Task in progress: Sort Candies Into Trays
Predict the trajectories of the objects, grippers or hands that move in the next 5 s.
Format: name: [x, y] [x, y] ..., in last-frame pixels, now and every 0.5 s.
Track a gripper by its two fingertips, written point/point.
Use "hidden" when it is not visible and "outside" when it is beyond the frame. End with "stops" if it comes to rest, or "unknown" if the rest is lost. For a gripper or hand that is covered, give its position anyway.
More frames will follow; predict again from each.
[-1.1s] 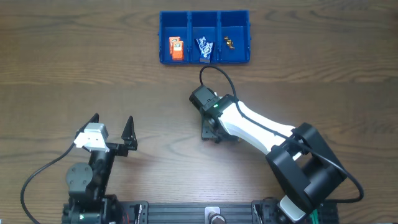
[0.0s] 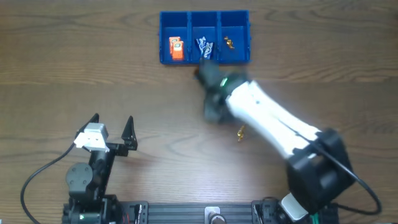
gold-wrapped candy: hidden hidden [232, 44] hidden hidden hidden [234, 52] stops
gold-wrapped candy: [241, 134] [241, 134] [241, 134] [241, 134] hidden hidden hidden hidden hidden hidden [230, 39]
robot's right gripper: [218, 112]/[223, 112] [234, 27]/[239, 27] [227, 31]/[242, 32] [227, 34]/[250, 35] [233, 117]/[256, 119] [228, 132]/[249, 134] [234, 134]/[246, 135] [238, 135]/[243, 135] [243, 55]/[249, 56] [234, 35]/[240, 35] [224, 31]/[248, 31]

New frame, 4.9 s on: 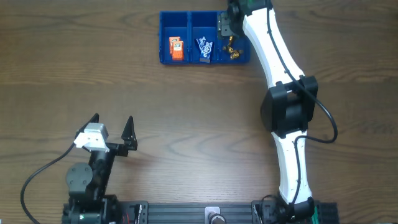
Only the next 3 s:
robot's right gripper: [224, 31]/[247, 30] [246, 16]/[281, 16] [298, 33]/[345, 38] [302, 104]/[342, 111] [277, 112]/[311, 113] stops

